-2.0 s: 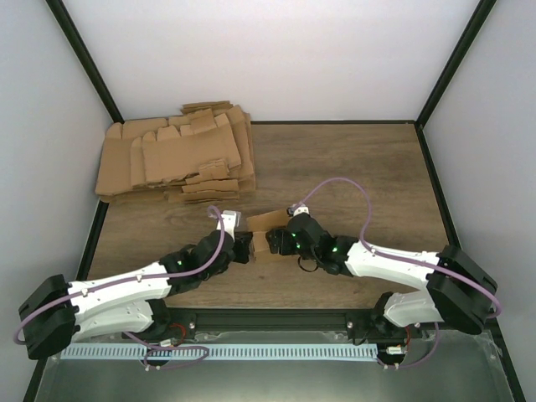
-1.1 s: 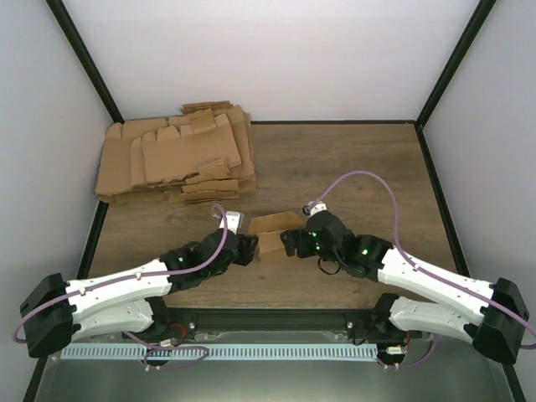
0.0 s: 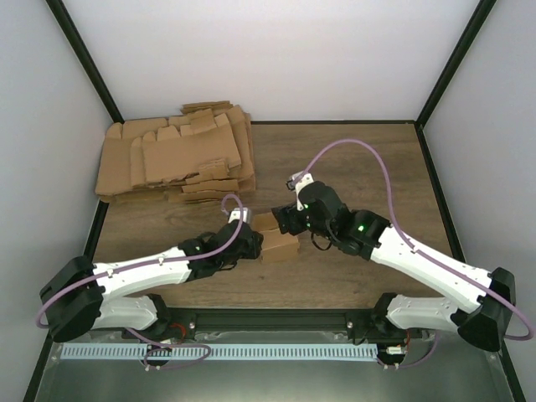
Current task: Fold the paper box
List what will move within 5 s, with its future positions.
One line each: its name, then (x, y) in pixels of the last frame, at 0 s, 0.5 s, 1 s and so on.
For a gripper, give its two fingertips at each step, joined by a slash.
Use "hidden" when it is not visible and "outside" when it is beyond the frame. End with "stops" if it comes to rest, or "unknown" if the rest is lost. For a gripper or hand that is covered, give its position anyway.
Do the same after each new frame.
small brown cardboard box: (275, 238) (277, 238) (279, 238) (281, 239) (281, 242) (279, 244) (278, 246) stops
robot's right gripper: (274, 209)/(299, 199) (286, 213)/(303, 206) (293, 216)/(302, 212) (294, 229)/(298, 227) (298, 231)/(299, 231) (296, 232)/(297, 232) (295, 234)/(296, 233) stops

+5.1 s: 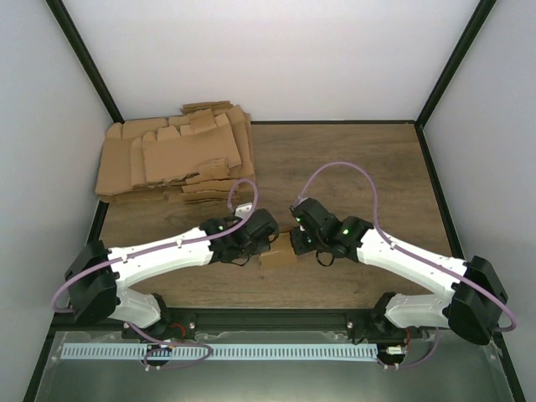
robot's right gripper: (294, 237)/(295, 237) (295, 241)/(295, 241) (296, 242)/(297, 241) (297, 241)/(299, 241) (298, 242)/(298, 242) (297, 243)/(298, 243) (297, 244)/(298, 244) (298, 244)/(299, 244) (297, 245)/(298, 245) (297, 244)/(297, 244) (297, 252)/(303, 251)

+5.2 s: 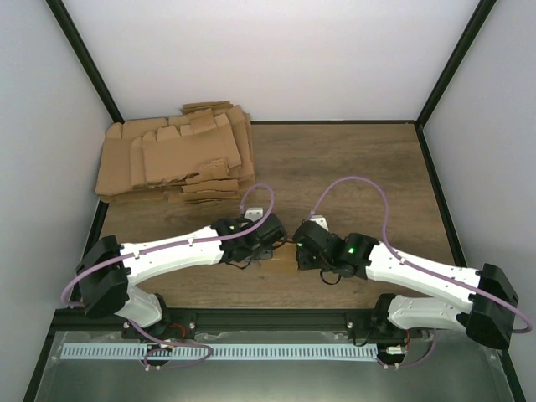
small brown cardboard box: (279, 256) (279, 256) (279, 256) (280, 256) (281, 255) (281, 255) (281, 255) (280, 263) (279, 272) stops
robot's left gripper: (253, 245)/(264, 245) (255, 241)/(266, 241) (263, 241)/(264, 241) (263, 244)/(264, 244) (256, 252)/(264, 252) (257, 239)/(261, 239) (269, 233)/(269, 232) (266, 254)/(266, 254) (259, 233)/(274, 234) (263, 237)/(285, 257) (278, 256)/(290, 285)
robot's right gripper: (299, 253)/(307, 252) (299, 251)/(309, 250) (302, 249)/(302, 249) (300, 250)/(301, 250) (296, 258)/(308, 257) (289, 247)/(301, 244) (291, 239)/(291, 239) (294, 256)/(294, 256) (287, 239)/(294, 235) (285, 260)/(307, 251) (307, 231)/(335, 233)

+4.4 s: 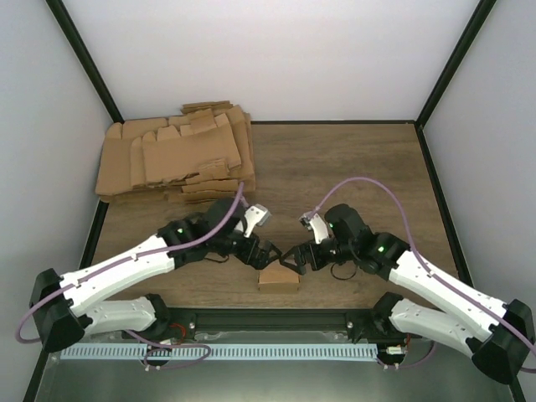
small brown cardboard box: (279, 276) (279, 276) (279, 276) (275, 268) (256, 231) (260, 224) stops
robot's left gripper: (259, 240)/(281, 256) (277, 253)/(291, 282) (275, 256)/(286, 286) (272, 247)/(282, 271) (247, 207)/(265, 223) (252, 204)/(277, 222) (229, 189)/(250, 192) (238, 208)/(254, 209) (243, 216)/(258, 217) stops
robot's right gripper: (280, 259)/(301, 250) (303, 234)/(331, 236) (312, 226)/(339, 230) (312, 225)/(338, 228) (307, 219)/(332, 224) (295, 217)/(318, 222) (277, 209)/(286, 212) (265, 199)/(265, 199) (267, 209)/(267, 209) (263, 198)/(263, 198) (264, 199)/(264, 199)

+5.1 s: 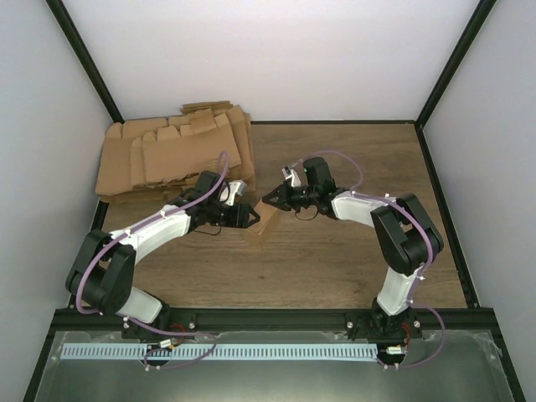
small brown cardboard box: (261, 222) (261, 222) (261, 222) (261, 222) (261, 222) (261, 222) (261, 222) (262, 223) (263, 222) (266, 221) (271, 217)
robot's left gripper: (245, 218)/(259, 218) (244, 218)/(259, 218) (232, 204)/(251, 204) (219, 203)/(232, 200) (222, 210)/(234, 206) (223, 211)/(235, 208) (224, 215)/(240, 212) (241, 209)/(268, 219) (250, 214)/(267, 225) (257, 209)/(272, 226) (264, 213)/(277, 231)
robot's right gripper: (264, 199)/(264, 199) (263, 201)/(263, 201) (264, 202)/(264, 202) (243, 222)/(243, 222) (245, 225)/(245, 225) (248, 232)/(248, 232) (249, 226)/(249, 226) (287, 189)/(306, 190) (298, 190)/(324, 192) (298, 175)/(324, 186) (293, 190)/(308, 213)

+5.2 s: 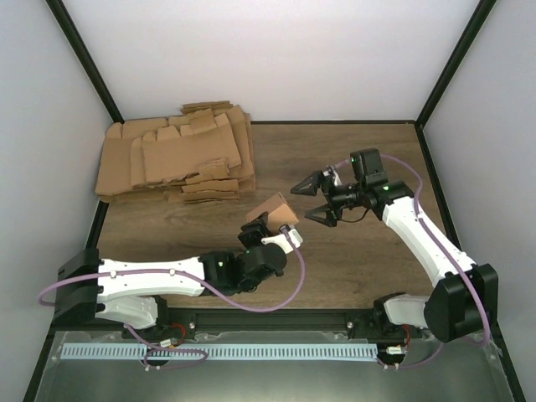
small brown cardboard box: (273, 215) (278, 221) (280, 227) (304, 222) (356, 205) (407, 188) (413, 210) (403, 224) (400, 217) (398, 202) (394, 161)
robot's left gripper: (266, 213)/(279, 231) (273, 217)/(286, 235) (276, 220)/(288, 238) (287, 233)/(309, 262) (252, 213)/(280, 229) (237, 212)/(265, 225) (240, 216)/(267, 230) stops
robot's right gripper: (291, 192)/(305, 215) (287, 199)/(299, 221) (287, 207)/(298, 225) (299, 217)/(312, 232) (322, 213)/(334, 225) (405, 179)/(416, 195) (422, 200)/(424, 231) (401, 215)/(410, 238) (403, 246)/(403, 246) (402, 219)/(403, 221) (400, 149)/(400, 149)

